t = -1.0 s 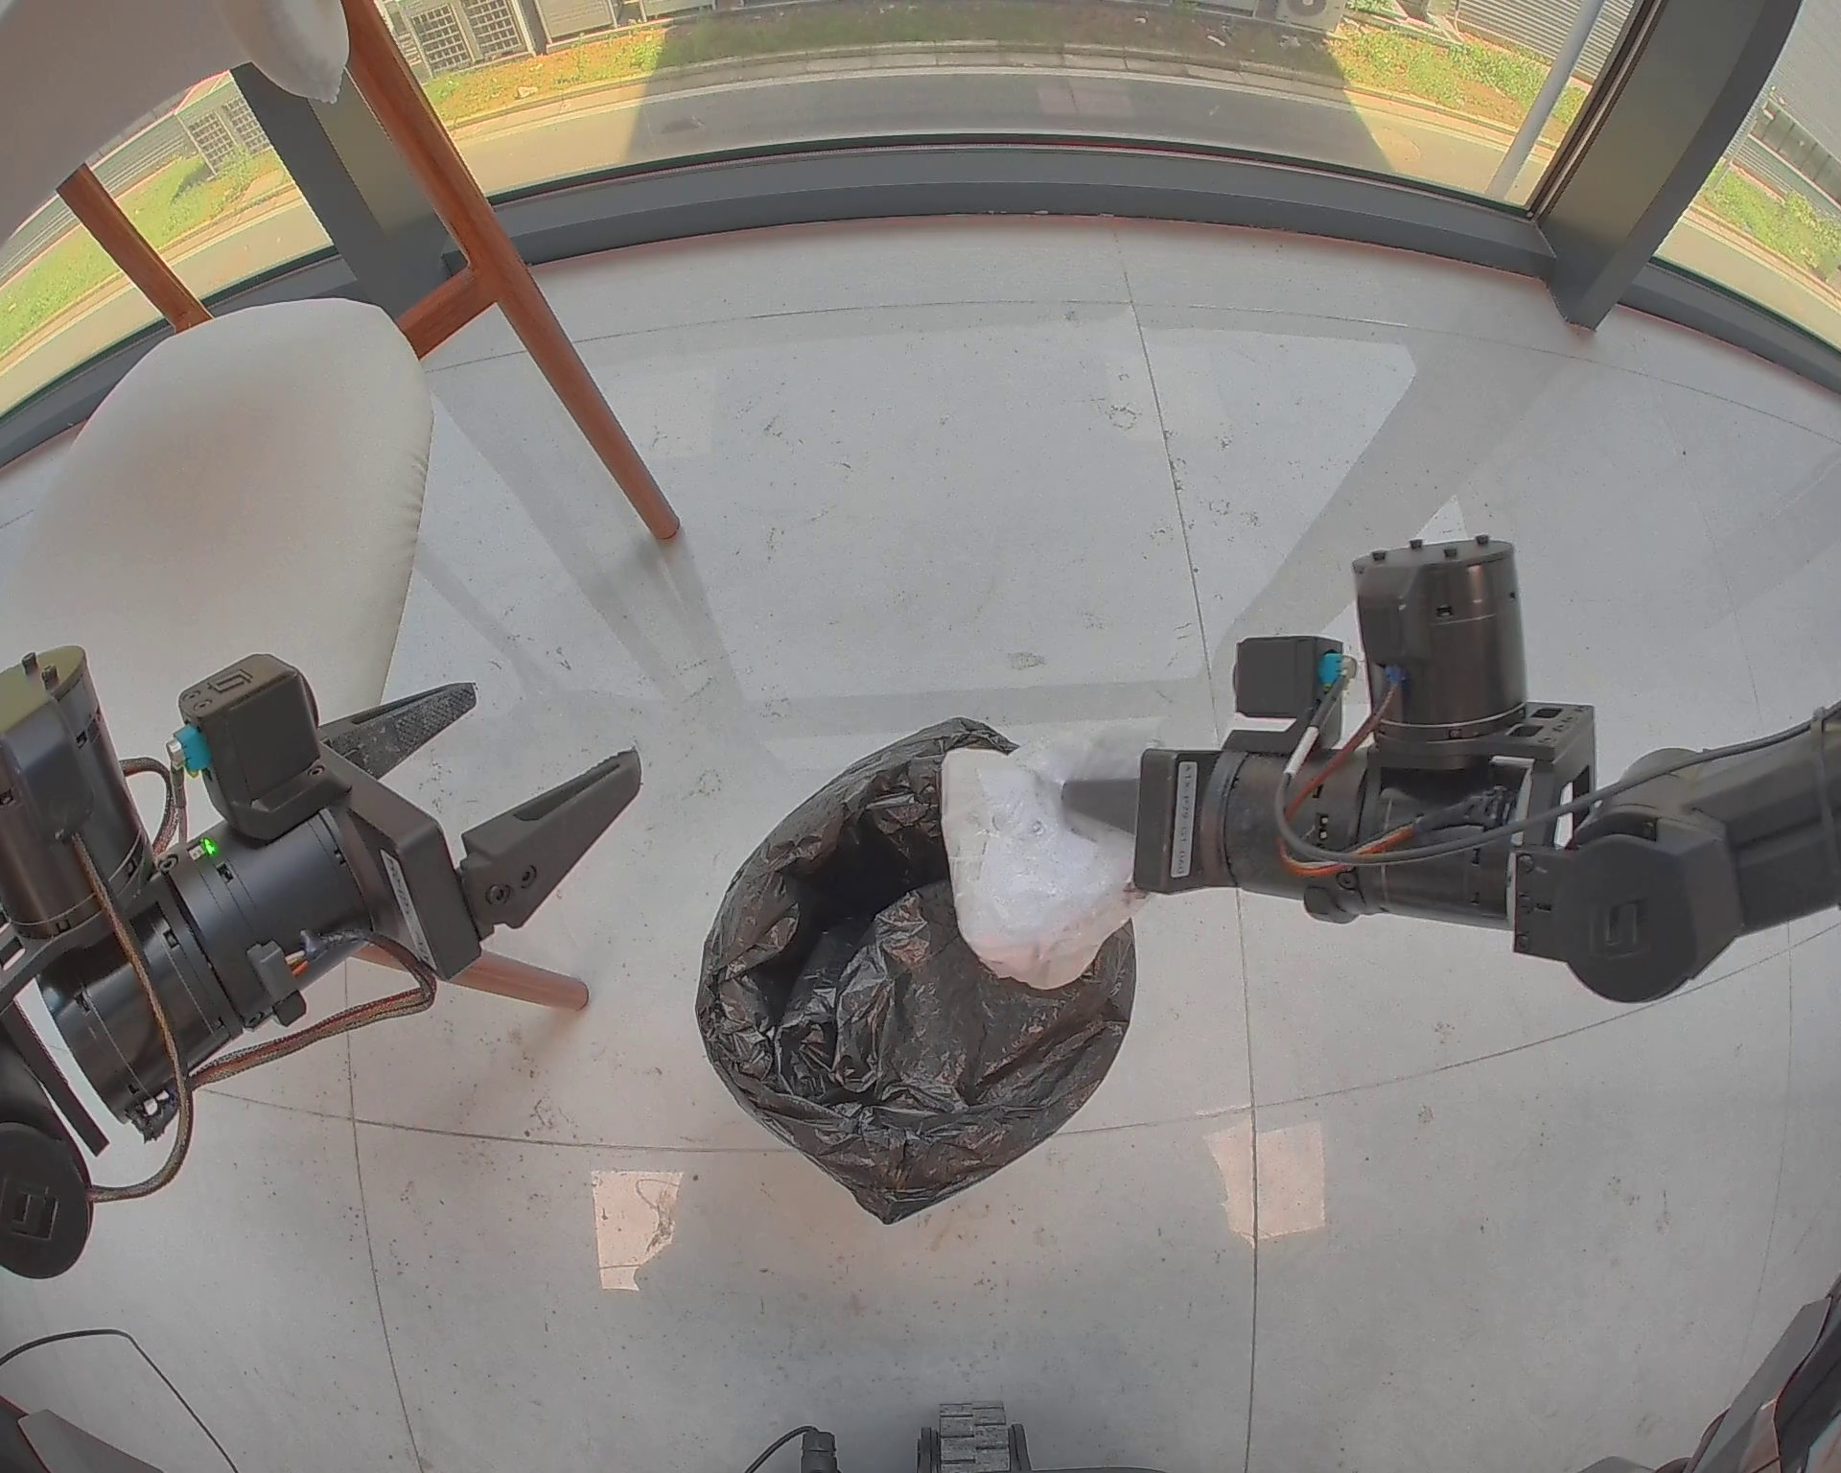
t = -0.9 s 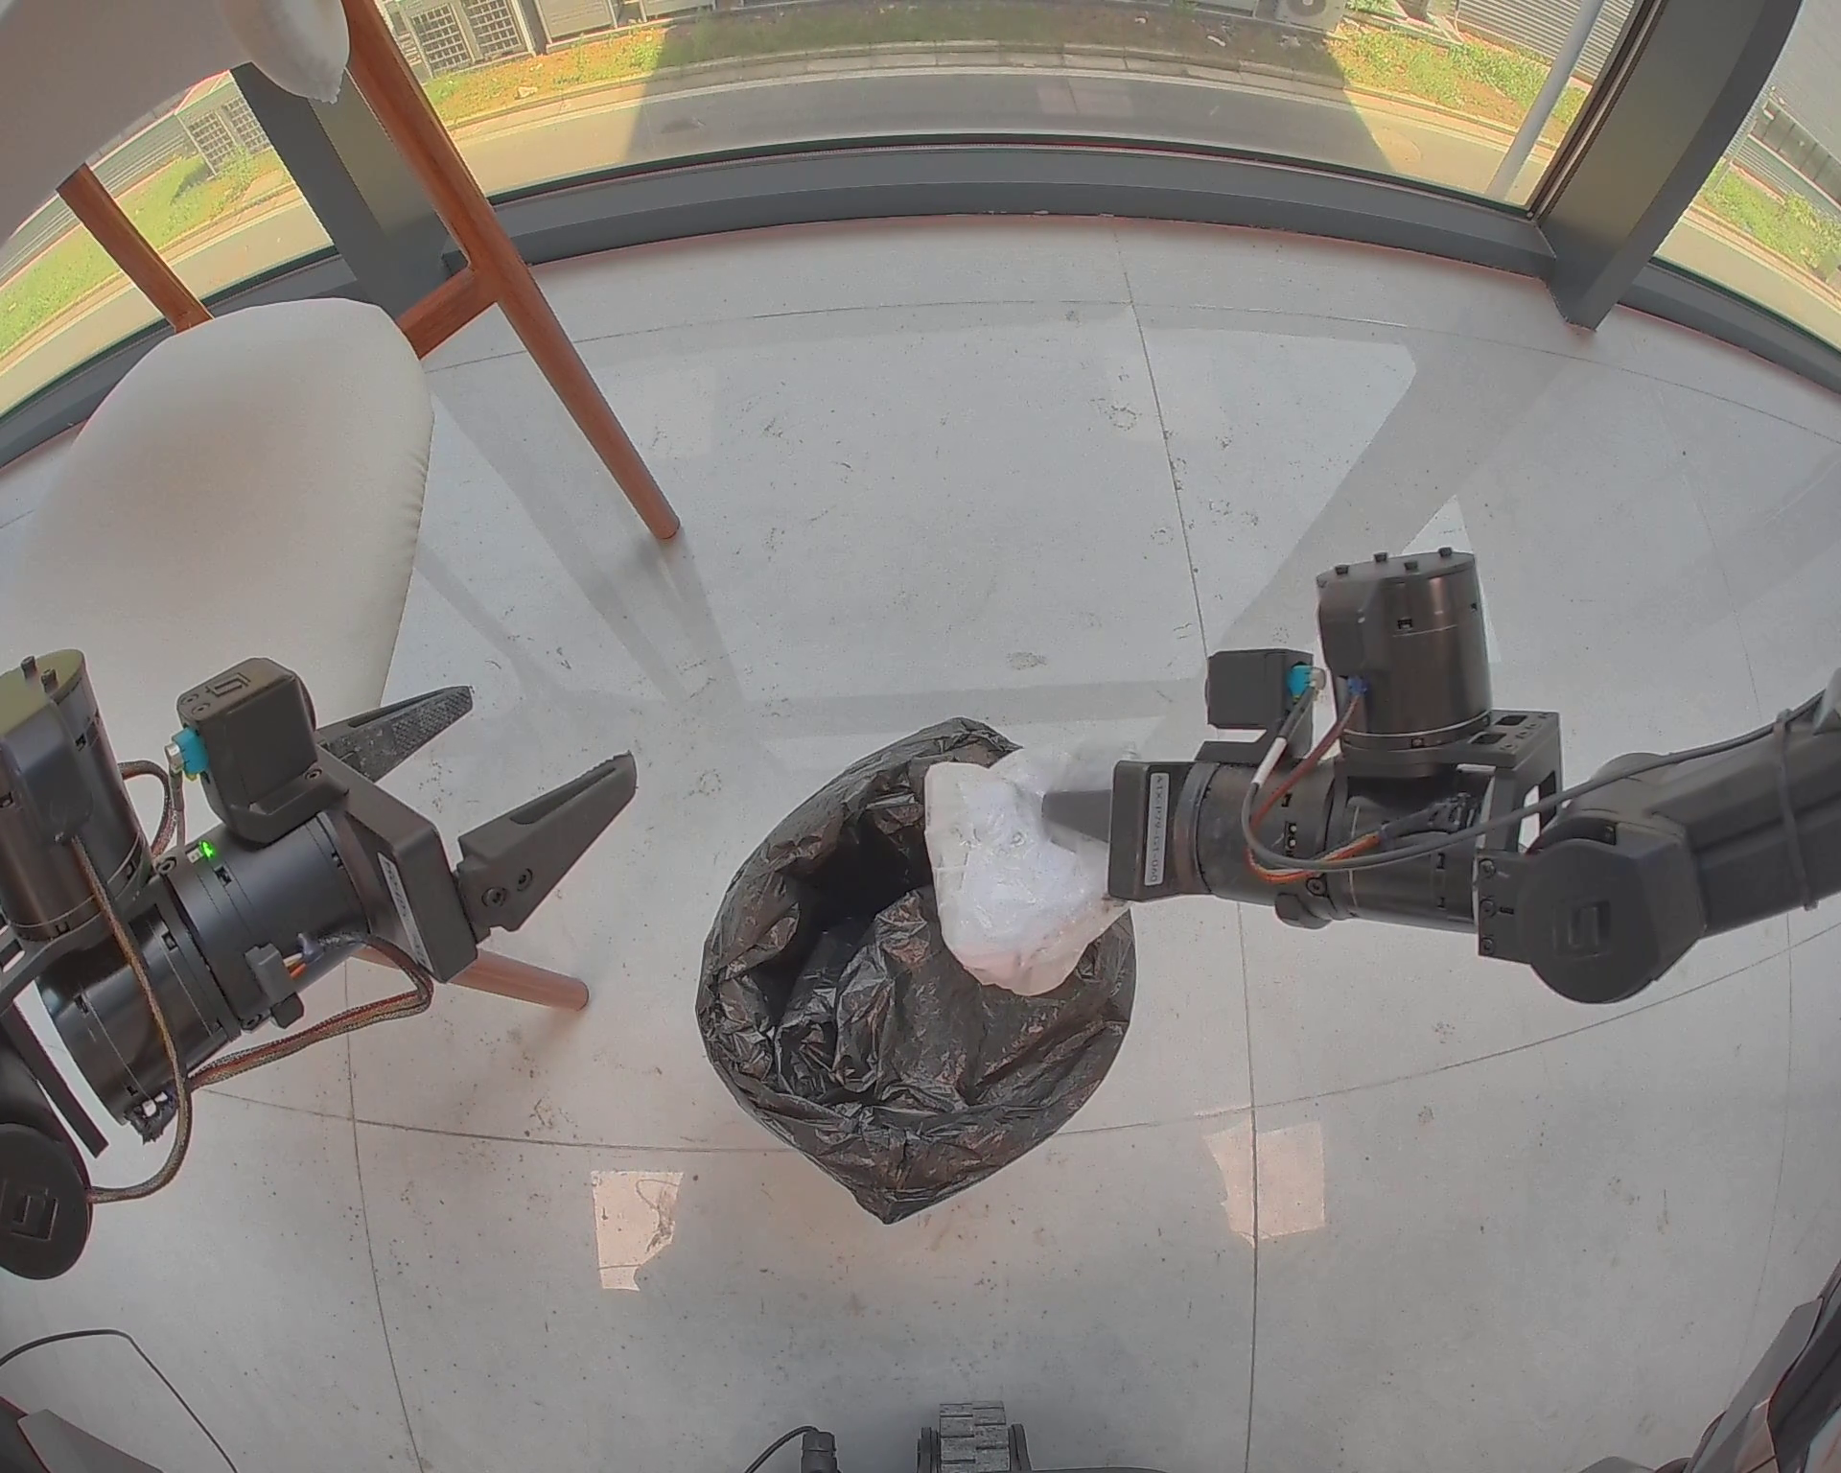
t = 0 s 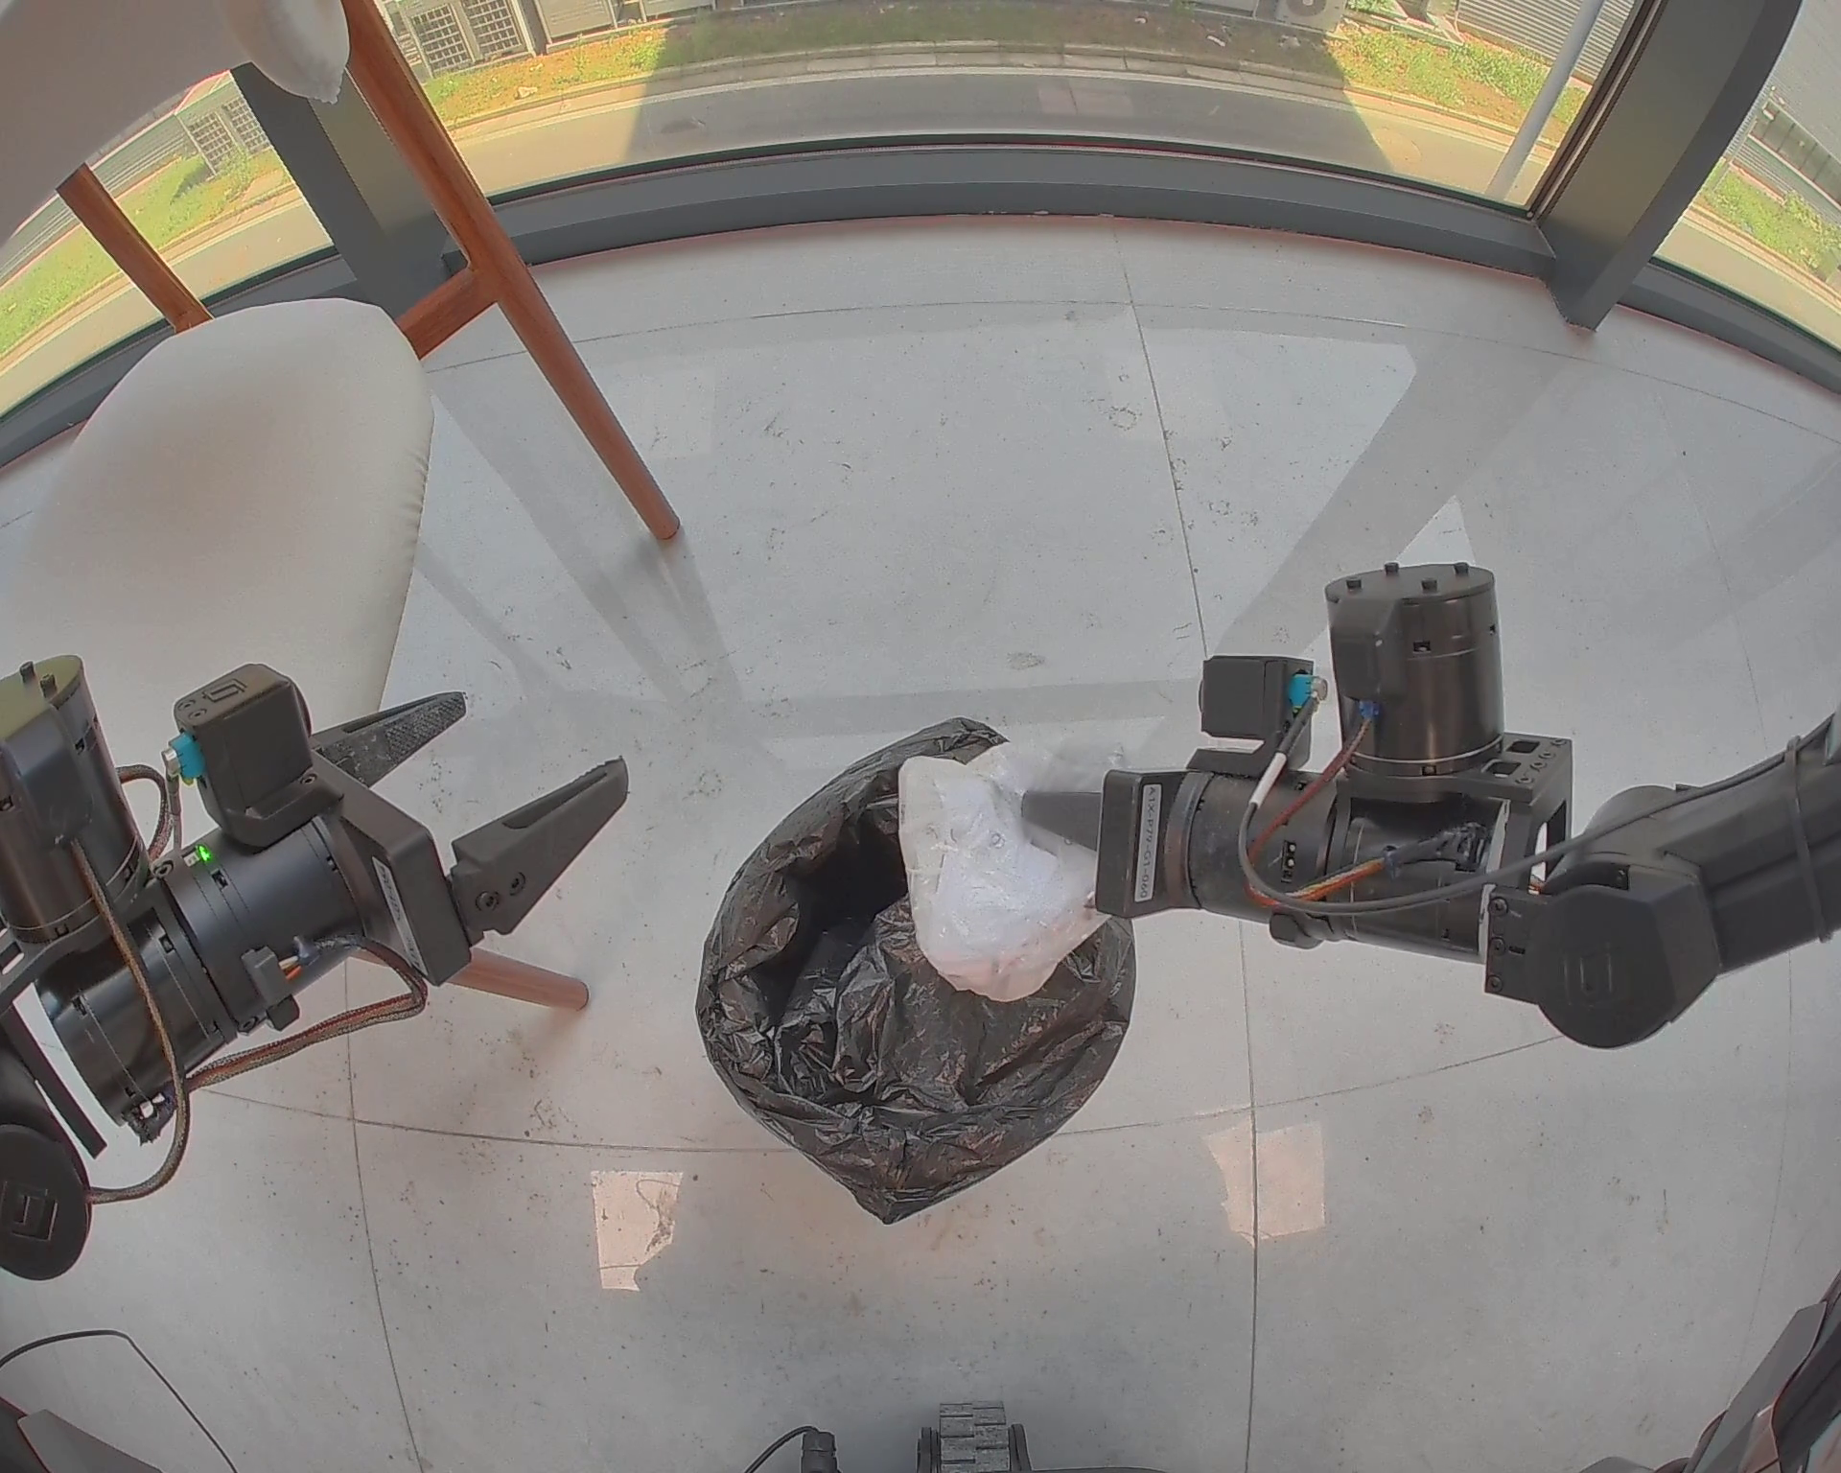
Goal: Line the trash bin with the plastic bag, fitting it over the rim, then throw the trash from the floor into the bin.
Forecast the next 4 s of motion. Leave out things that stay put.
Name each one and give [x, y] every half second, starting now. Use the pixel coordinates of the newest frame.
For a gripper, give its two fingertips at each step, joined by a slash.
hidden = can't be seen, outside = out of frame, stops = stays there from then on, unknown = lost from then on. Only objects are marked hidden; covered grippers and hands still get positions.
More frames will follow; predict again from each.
crumpled white plastic trash: [998, 866] [918, 924] [903, 955] stops
robot's left gripper: [455, 708]/[611, 769] [457, 699]/[613, 760] [445, 705]/[600, 765] [290, 751]/[431, 801] [120, 1000]/[249, 1076] [131, 1228]/[264, 1319] [103, 1236]/[226, 1302] [80, 1236]/[212, 1301] [97, 1245]/[230, 1316]
robot's right gripper: [1031, 813]/[1042, 812] [921, 817]/[1073, 803] [979, 779]/[1131, 778] [1447, 669]/[1552, 714] [1759, 897]/[1830, 915] [1722, 1214]/[1819, 1158] [1737, 1230]/[1834, 1166] stops

